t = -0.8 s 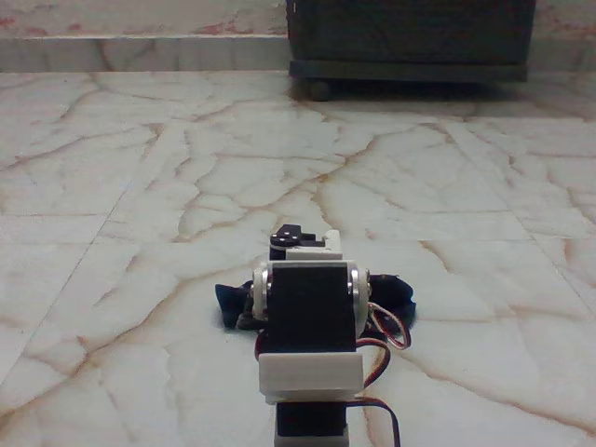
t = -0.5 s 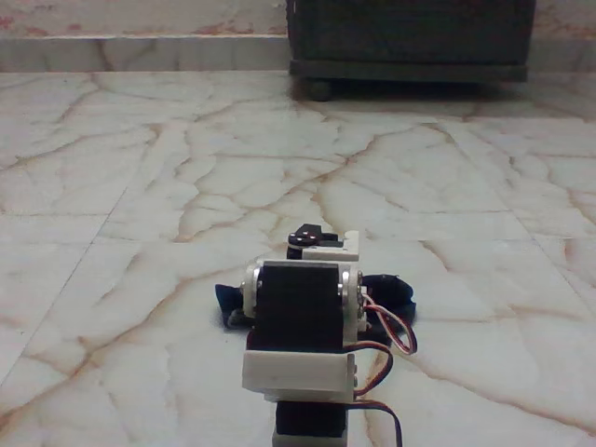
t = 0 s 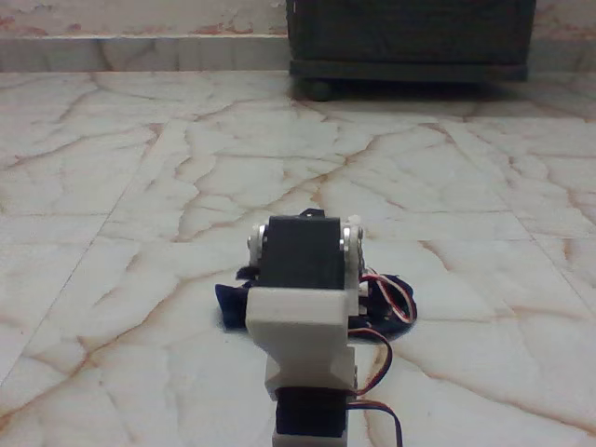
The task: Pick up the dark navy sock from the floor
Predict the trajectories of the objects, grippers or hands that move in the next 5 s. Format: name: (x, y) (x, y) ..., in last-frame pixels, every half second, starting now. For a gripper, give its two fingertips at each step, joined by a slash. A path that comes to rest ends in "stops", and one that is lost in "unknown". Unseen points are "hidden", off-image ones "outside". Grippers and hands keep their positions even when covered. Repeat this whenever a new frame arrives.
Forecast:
dark navy patterned sock: (317, 306) (317, 306) (316, 307) (315, 308) (317, 307) (330, 295) (343, 283) (356, 269) (358, 266) (353, 267) (356, 260)
gripper: (343, 222)/(343, 222) (345, 215)/(345, 215) (347, 274)/(346, 266) (319, 319)/(319, 312) (306, 360)/(306, 355) (308, 340)/(308, 340) (322, 283)/(322, 283) (327, 255)/(327, 255) (328, 234)/(328, 234) (324, 232)/(323, 232) (318, 212)/(318, 212)

